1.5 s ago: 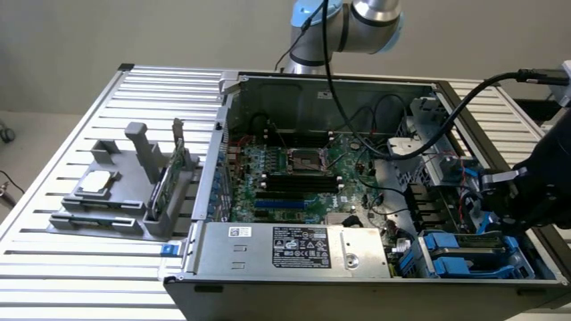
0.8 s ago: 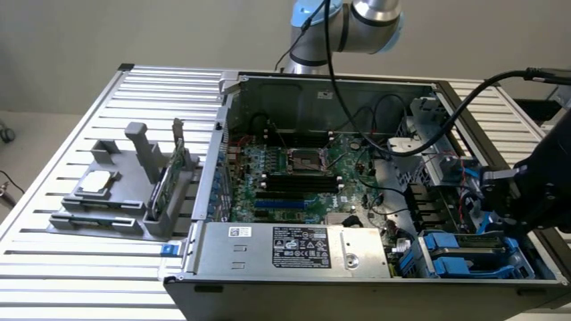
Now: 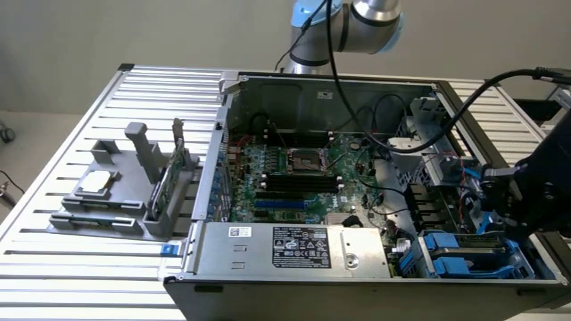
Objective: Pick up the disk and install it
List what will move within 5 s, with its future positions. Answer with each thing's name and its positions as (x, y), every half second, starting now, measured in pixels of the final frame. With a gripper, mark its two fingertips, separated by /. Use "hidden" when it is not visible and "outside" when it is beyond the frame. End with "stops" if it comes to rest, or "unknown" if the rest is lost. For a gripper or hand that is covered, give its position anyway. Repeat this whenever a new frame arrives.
gripper: (519, 238)/(519, 238) (519, 240)/(518, 240) (516, 241)/(516, 241) (522, 246)/(506, 238) (527, 249)/(499, 235) (526, 250)/(499, 235) (525, 249)/(498, 234) (526, 246)/(499, 230) (526, 242)/(500, 226) stops

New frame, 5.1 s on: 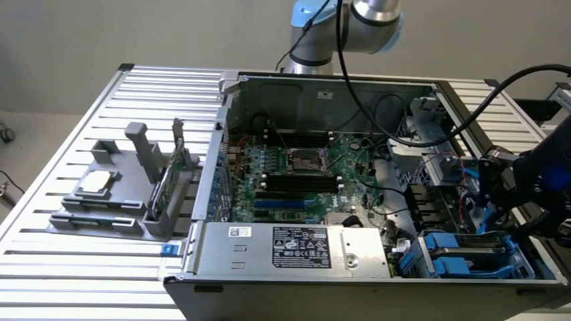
gripper: (521, 240)/(497, 224) (519, 240)/(495, 224) (517, 240)/(494, 223) (516, 238)/(493, 221) (515, 236)/(493, 219) (514, 234)/(493, 217) (513, 233)/(492, 216) (511, 232)/(490, 215) (503, 226)/(495, 219) (499, 223)/(492, 218) (497, 222)/(491, 217)

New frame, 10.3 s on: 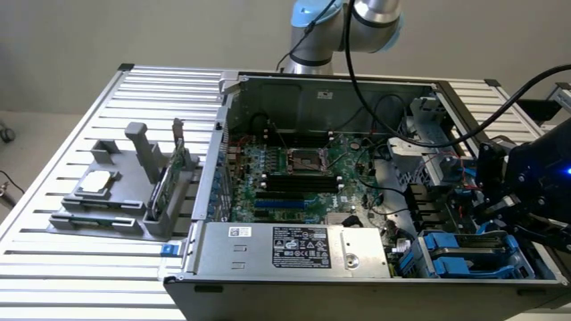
gripper: (485, 222)/(481, 216) (486, 222)/(482, 217) (488, 223)/(484, 217) (491, 225)/(487, 219) (491, 228)/(487, 222) (492, 229)/(488, 223) (493, 230)/(489, 223) (494, 231)/(490, 224) stops

